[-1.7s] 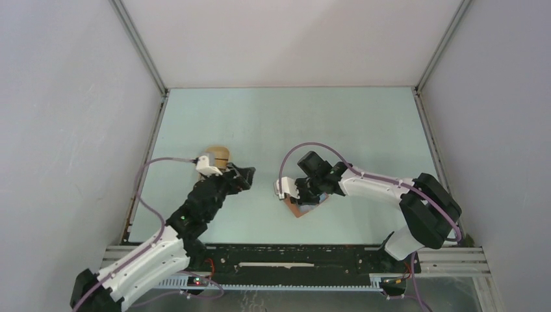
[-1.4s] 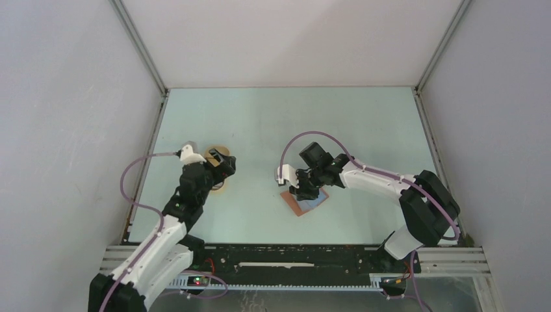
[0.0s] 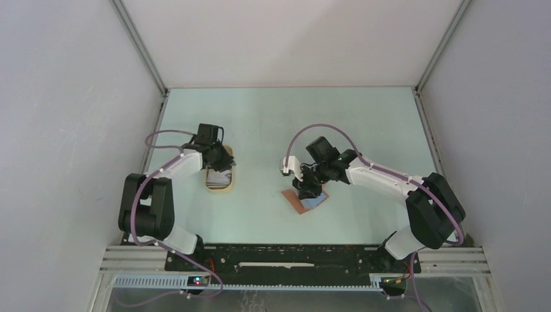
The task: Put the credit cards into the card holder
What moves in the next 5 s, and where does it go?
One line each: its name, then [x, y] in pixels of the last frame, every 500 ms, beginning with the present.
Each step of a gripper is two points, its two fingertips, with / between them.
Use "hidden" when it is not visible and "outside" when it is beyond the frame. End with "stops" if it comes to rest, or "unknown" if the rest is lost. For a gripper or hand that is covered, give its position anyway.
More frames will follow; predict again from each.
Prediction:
tan oval tray: [220, 168] [238, 169] [241, 169] [242, 170] [242, 171] [243, 172] [242, 172] [241, 175] stops
orange card with black stripe: hidden hidden [247, 167] [247, 167] [246, 167] [246, 167] [246, 168] [244, 171] [240, 176] stops
white printed card: [220, 177] [235, 178] [237, 178] [237, 177] [237, 177] [237, 176] [236, 177] [234, 180] [233, 185] stops
robot's left gripper: [232, 166]/[234, 164] [251, 170]/[252, 170] [236, 163]/[249, 161] [225, 165]/[241, 160] [216, 174]/[229, 163] [211, 187]/[221, 175] [213, 190]/[221, 181] stops
robot's right gripper: [299, 198]/[299, 194] [300, 195]/[300, 192] [294, 180]/[294, 162] [246, 157]/[251, 147] [241, 160]/[250, 153] [239, 165]/[249, 157] [239, 167]/[249, 160] [236, 170]/[245, 165] [234, 172]/[241, 169] [234, 171]/[241, 168] [237, 164]/[247, 155]

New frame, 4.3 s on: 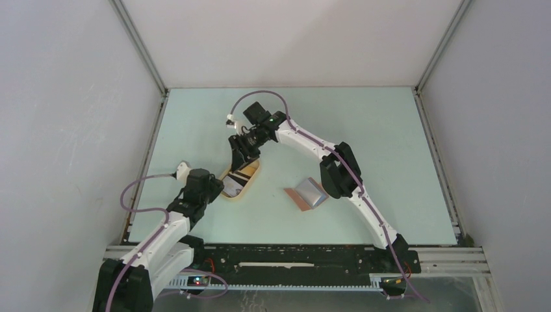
robot's left gripper: [215, 188]/[220, 182] [215, 188]/[220, 181] [216, 186]/[221, 180] [216, 186]/[221, 180] [216, 186]/[221, 180] [215, 182]/[222, 175] [220, 176]/[229, 167] [224, 169]/[231, 162] [226, 163]/[230, 158] [230, 164]/[233, 160] [233, 162]/[233, 162]
robot's right gripper: [232, 172]/[239, 170] [236, 163]/[245, 156] [238, 173]/[248, 161] [238, 179]/[246, 166] [241, 174]/[246, 165] [241, 169]/[246, 161] [240, 168]/[245, 161] [239, 169]/[243, 163] [237, 170]/[241, 164] stops

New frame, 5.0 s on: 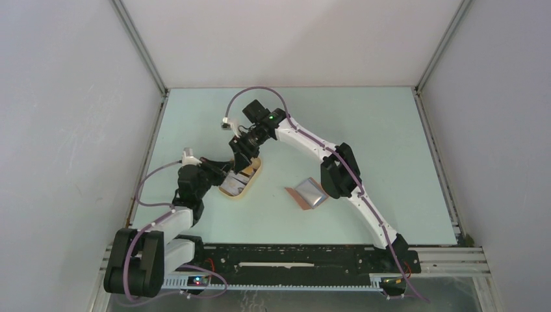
orange card with black stripe: [244, 173] [243, 173] [241, 174] [242, 176] [242, 180] [242, 181] [240, 176] [238, 170] [237, 169] [236, 166] [235, 164]
robot's left gripper: [233, 162]/[233, 162] [232, 164]/[232, 164] [233, 166]/[233, 166] [237, 166]/[237, 166] [239, 169]/[239, 169] [240, 173]/[240, 173] [232, 164]/[232, 164] [231, 161]/[231, 161] [231, 160]/[231, 160] stops
robot's right gripper: [236, 172]/[239, 166] [243, 168]/[247, 160] [256, 147]/[258, 139] [267, 139]/[267, 131] [274, 135]/[272, 126] [251, 152]/[252, 146] [244, 163]/[245, 158] [241, 170]/[244, 166] [239, 172]/[240, 169] [240, 168]/[240, 168] [240, 164]/[240, 164]

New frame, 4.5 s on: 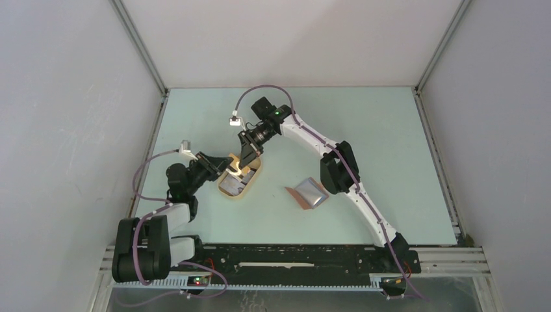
orange card with black stripe: [236, 165] [235, 164] [234, 163] [233, 162] [232, 160] [235, 153] stops

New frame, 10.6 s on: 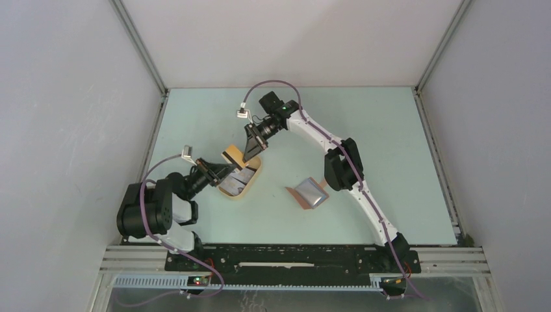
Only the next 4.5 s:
white printed card: [241, 173] [241, 173] [241, 173] [241, 173] [241, 173] [241, 173] [241, 173] [240, 172] [228, 158] [221, 157]
robot's left gripper: [236, 164]/[236, 164] [235, 165]/[236, 164] [235, 165]/[236, 163] [235, 164]/[235, 163] [235, 164]/[235, 164] [236, 163]/[236, 163] [236, 163]/[236, 163] [234, 165]/[234, 165] [228, 164]/[228, 164] [221, 162]/[221, 162]

